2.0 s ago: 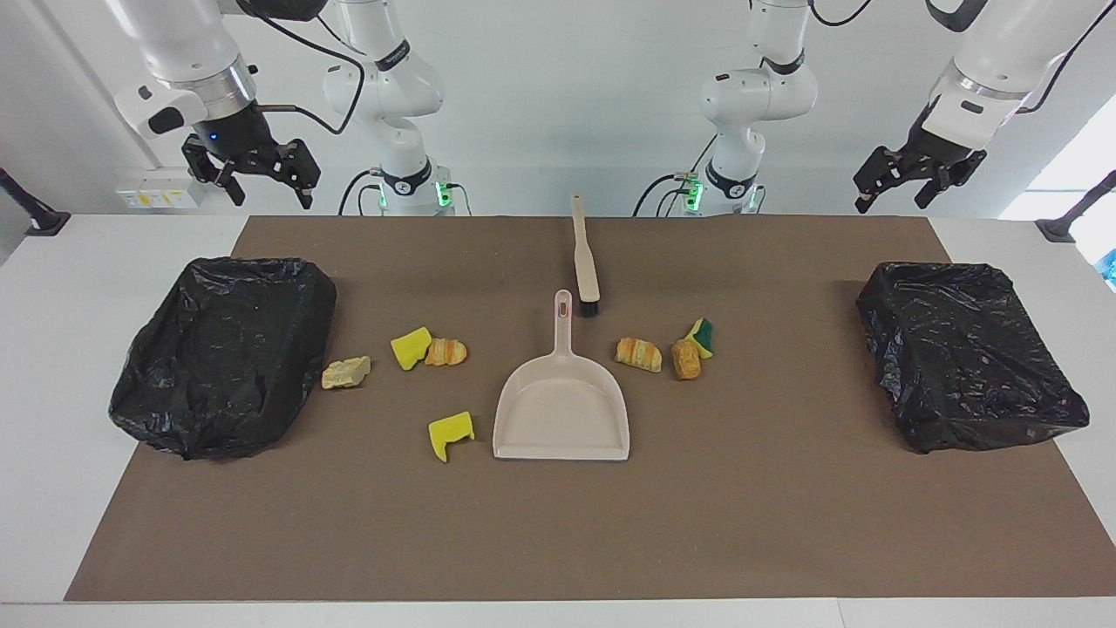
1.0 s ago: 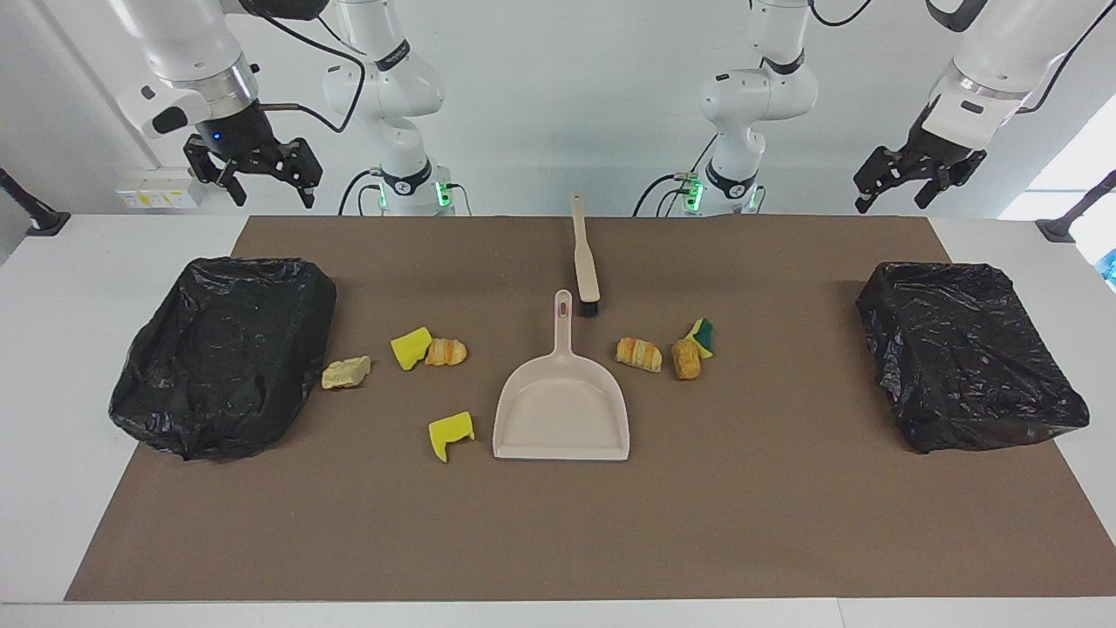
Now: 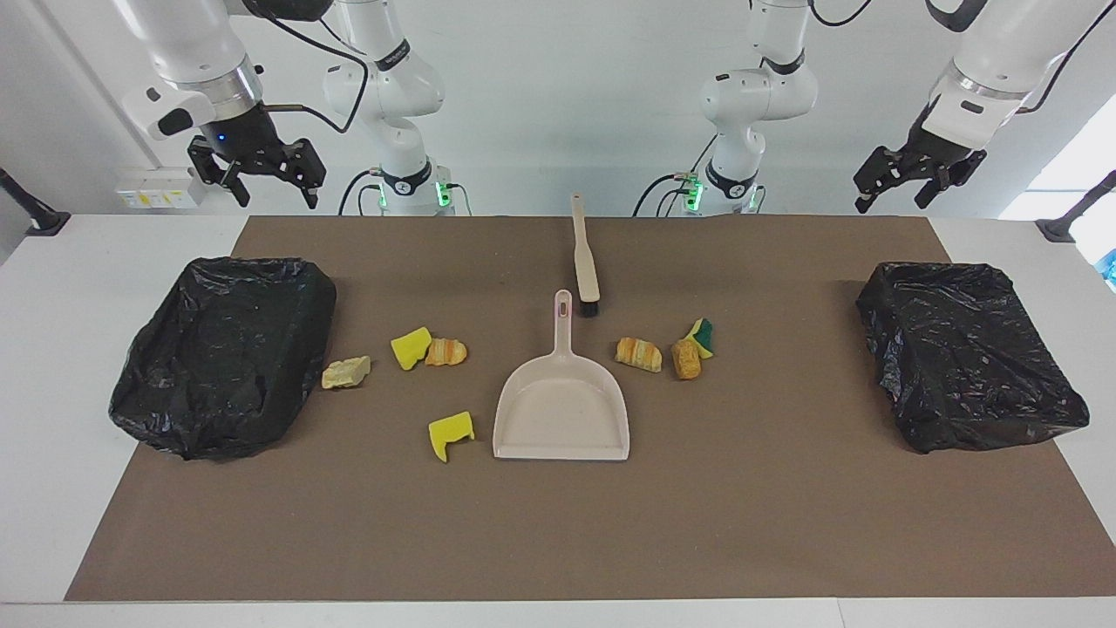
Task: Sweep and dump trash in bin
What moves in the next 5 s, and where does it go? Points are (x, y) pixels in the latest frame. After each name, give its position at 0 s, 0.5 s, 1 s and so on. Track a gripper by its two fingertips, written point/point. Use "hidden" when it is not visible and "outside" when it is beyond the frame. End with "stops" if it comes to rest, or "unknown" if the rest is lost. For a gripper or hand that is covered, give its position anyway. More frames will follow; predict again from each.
beige hand brush: (584, 263) (584, 263) (584, 263) (584, 263) (584, 263) (584, 263) (584, 263) (584, 263) (584, 263) (604, 269) (649, 267)
robot's left gripper: (864, 209)/(920, 204) (864, 209)/(920, 204) (864, 209)/(920, 204) (839, 209)/(896, 206) (702, 216)/(755, 214) (609, 218)/(656, 216) (559, 228)/(601, 229) (556, 230)/(595, 231) (562, 236)/(590, 237) (588, 239)/(600, 239) (630, 234)/(642, 232)
robot's right gripper: (249, 202)/(311, 204) (250, 202)/(313, 204) (256, 203)/(319, 204) (256, 203)/(319, 204) (256, 203)/(319, 204) (256, 203)/(319, 205) (262, 208)/(325, 209) (291, 236)/(354, 234) (350, 270)/(411, 270) (368, 283)/(428, 281) (434, 290)/(491, 289)

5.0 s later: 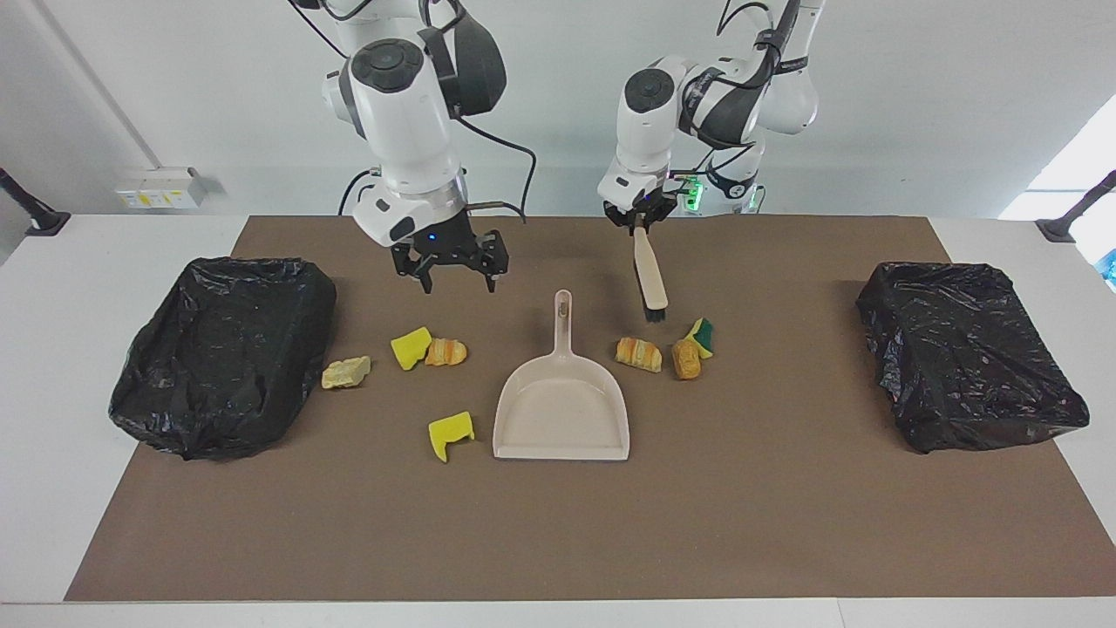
beige dustpan: (561, 401) (561, 401) (561, 401) (561, 401) (561, 401) (562, 399) (568, 392) (565, 363) (545, 348) (535, 339) (534, 336)
beige hand brush: (649, 267) (699, 281) (746, 298) (755, 305) (755, 305) (755, 305) (755, 305) (755, 305) (753, 308) (744, 312) (719, 317)
robot's left gripper: (629, 234)/(641, 232) (694, 254)/(706, 251) (729, 274)/(741, 271) (727, 275)/(739, 271) (727, 275)/(739, 272) (727, 275)/(738, 272) (727, 275)/(738, 272) (727, 276)/(738, 273) (724, 279)/(736, 276) (707, 286)/(718, 283) (661, 295)/(672, 293)
robot's right gripper: (432, 289)/(490, 288) (509, 316)/(563, 316) (535, 324)/(584, 325) (540, 322)/(580, 322) (543, 327)/(573, 327) (550, 329)/(565, 329) (535, 307)/(550, 302) (484, 310)/(494, 299) (465, 317)/(470, 304) stops

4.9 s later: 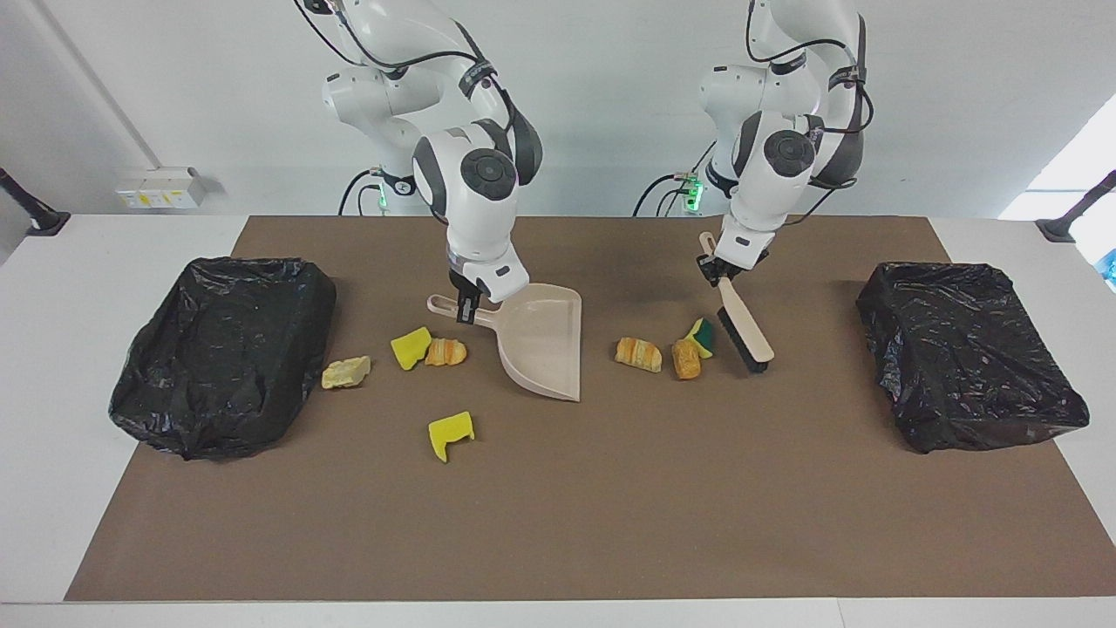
beige hand brush: (739, 314) (674, 321) (620, 309) (623, 317) (647, 332) (647, 344) (619, 328) (588, 305) (583, 302) (607, 315) (627, 339)
striped croissant piece: (638, 354) (625, 353) (584, 355) (572, 356) (572, 356) (572, 356) (568, 353) (555, 349) stops
brown bread roll: (685, 359) (667, 368) (621, 379) (608, 382) (607, 382) (607, 382) (601, 381) (595, 372) stops
yellow-green sponge piece: (699, 337) (661, 338) (601, 331) (598, 337) (617, 346) (620, 349) (592, 335) (561, 314) (556, 309) (574, 325) (583, 331)
robot's left gripper: (677, 293)/(689, 290) (636, 292)/(647, 290) (595, 281)/(607, 281) (588, 278)/(600, 279) (633, 301)/(645, 302) (637, 311)/(650, 313) (613, 297)/(625, 300) (583, 276)/(595, 278) (576, 271)/(588, 273) (586, 280)/(598, 281) (634, 308)/(646, 310)

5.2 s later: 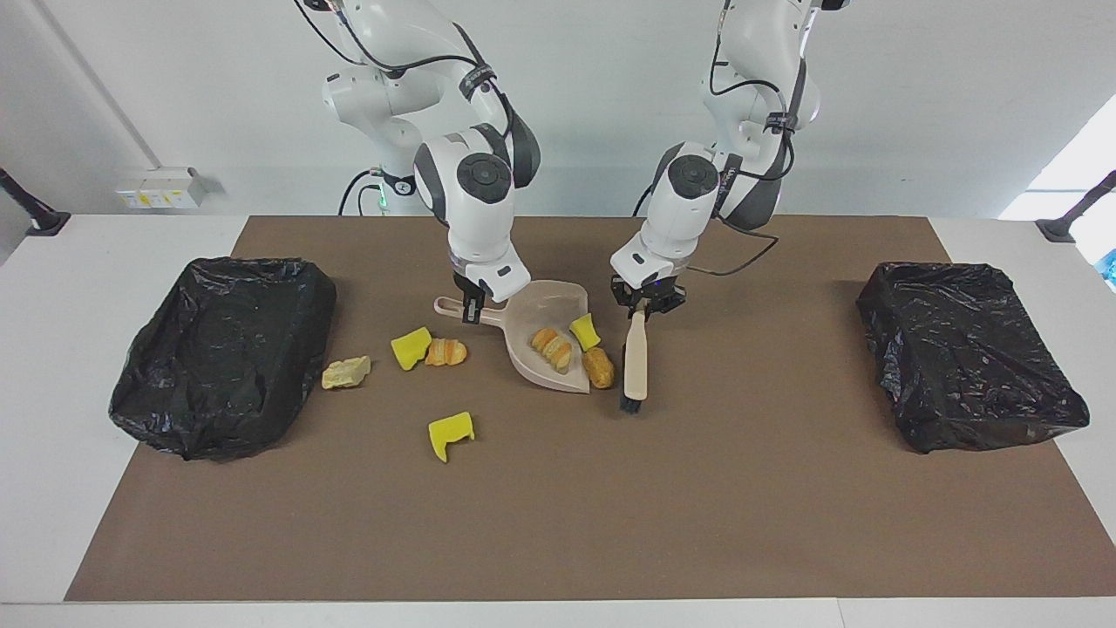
beige dustpan: (541, 333) (541, 333) (541, 333) (541, 333) (542, 333) (544, 333) (499, 334) (438, 335) (339, 338) (235, 312) (190, 303)
beige hand brush: (635, 352) (610, 340) (591, 314) (581, 302) (589, 302) (629, 296) (632, 290) (626, 290) (603, 293) stops
striped croissant piece: (551, 347) (551, 347) (537, 339) (529, 335) (531, 335) (534, 337) (487, 341) (426, 344) (327, 345) (223, 319) (179, 307)
brown bread roll: (598, 366) (584, 354) (567, 342) (557, 334) (562, 337) (568, 340) (525, 340) (466, 341) (367, 343) (264, 316) (223, 309)
yellow-green sponge piece: (584, 331) (574, 319) (566, 309) (560, 300) (560, 300) (560, 302) (515, 300) (457, 299) (367, 302) (270, 277) (226, 268)
robot's left gripper: (631, 316)/(644, 319) (613, 308)/(625, 311) (590, 280)/(602, 282) (580, 267)/(592, 269) (588, 271)/(601, 271) (617, 260)/(630, 260) (630, 253)/(643, 252) (608, 256)/(620, 255) (589, 261)/(601, 260) stops
robot's right gripper: (472, 322)/(474, 309) (473, 322)/(475, 308) (473, 321)/(475, 308) (473, 321)/(475, 308) (473, 323)/(474, 309) (472, 329)/(473, 316) (425, 335)/(426, 321) (348, 341)/(351, 326) (248, 338)/(253, 323) (137, 309)/(144, 295) (79, 283)/(87, 269)

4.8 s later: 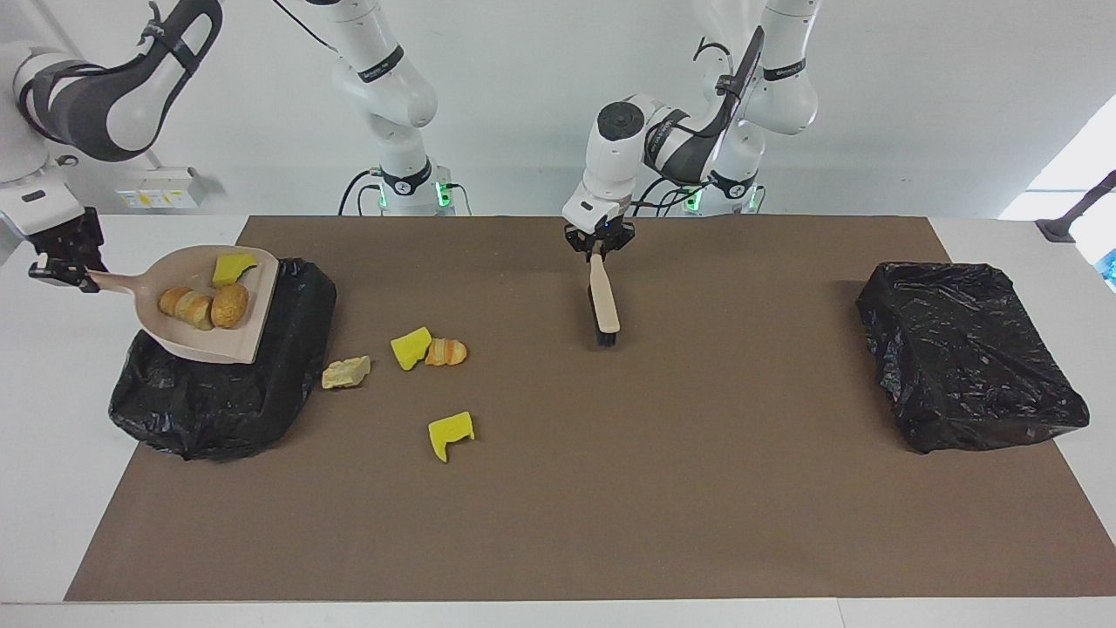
beige dustpan: (199, 302) (180, 304) (172, 302) (166, 301) (157, 299) (146, 297) (156, 298) (253, 311) (311, 342) (376, 364) (483, 394)
striped croissant piece: (185, 307) (171, 307) (186, 312) (227, 319) (237, 325) (231, 329) (230, 331) hidden (230, 331) stops
brown bread roll: (228, 305) (216, 314) (223, 320) (256, 327) (269, 330) (269, 330) (269, 330) hidden hidden (269, 330) (269, 330)
yellow-green sponge piece: (234, 267) (216, 270) (213, 271) (211, 274) (204, 277) (220, 294) (235, 307) hidden (239, 307) stops
robot's left gripper: (588, 261)/(599, 260) (580, 258)/(591, 258) (571, 264)/(594, 263) (582, 276)/(622, 270) (611, 285)/(652, 276) (687, 270)/(731, 262) (749, 259)/(794, 255) (790, 254)/(836, 254) (806, 238)/(856, 239) (836, 225)/(891, 225) (839, 243)/(895, 243)
robot's right gripper: (94, 291)/(102, 276) (71, 282)/(79, 267) (64, 274)/(72, 257) (57, 262)/(66, 245) (55, 253)/(65, 236) (73, 255)/(82, 237) (58, 233)/(68, 215) (151, 261)/(163, 247) (240, 271)/(258, 261) (362, 290)/(381, 285) (482, 317)/(499, 315)

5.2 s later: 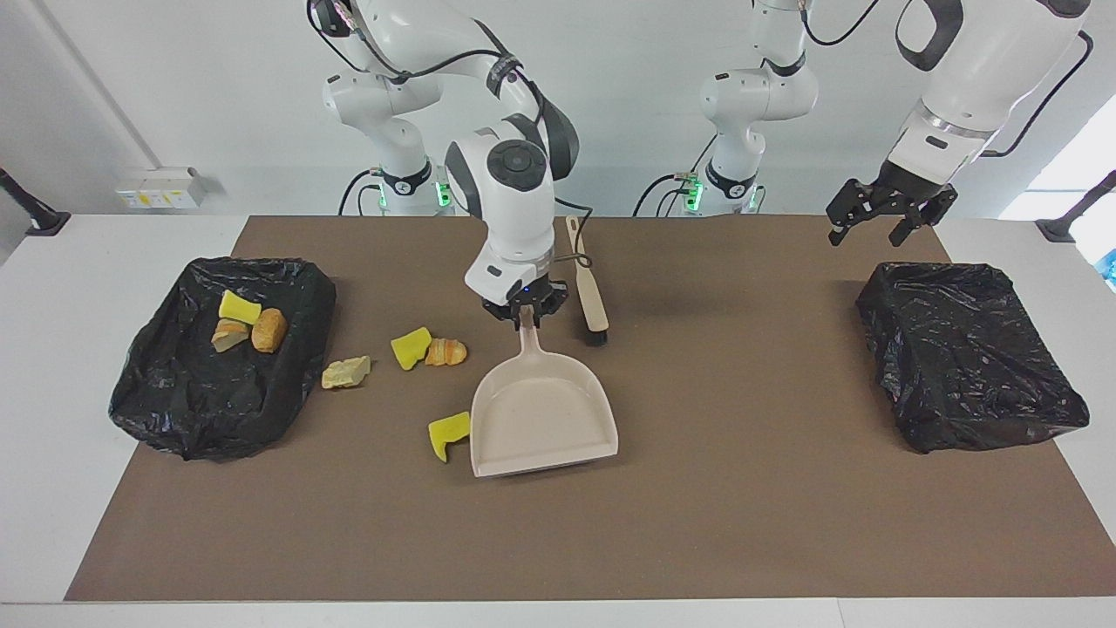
beige dustpan: (541, 408) (584, 438) stops
beige hand brush: (589, 290) (589, 290) (589, 290) (589, 290) (589, 290) (589, 290) (589, 290) (591, 290) (574, 285) (527, 278) (499, 276)
robot's left gripper: (837, 242)/(893, 242) (838, 241)/(894, 240) (838, 241)/(894, 240) (838, 241)/(894, 240) (838, 241)/(893, 241) (840, 215)/(897, 213) (847, 210)/(904, 207) (846, 210)/(903, 207) (844, 209)/(901, 206) stops
robot's right gripper: (519, 327)/(536, 325) (565, 358)/(582, 357) (553, 358)/(600, 355) (534, 321)/(586, 319) (547, 278)/(594, 273) (549, 250)/(592, 243) (557, 250)/(593, 243) (569, 248)/(591, 244) (568, 244)/(579, 242) (515, 221)/(527, 221) (472, 225)/(484, 226)

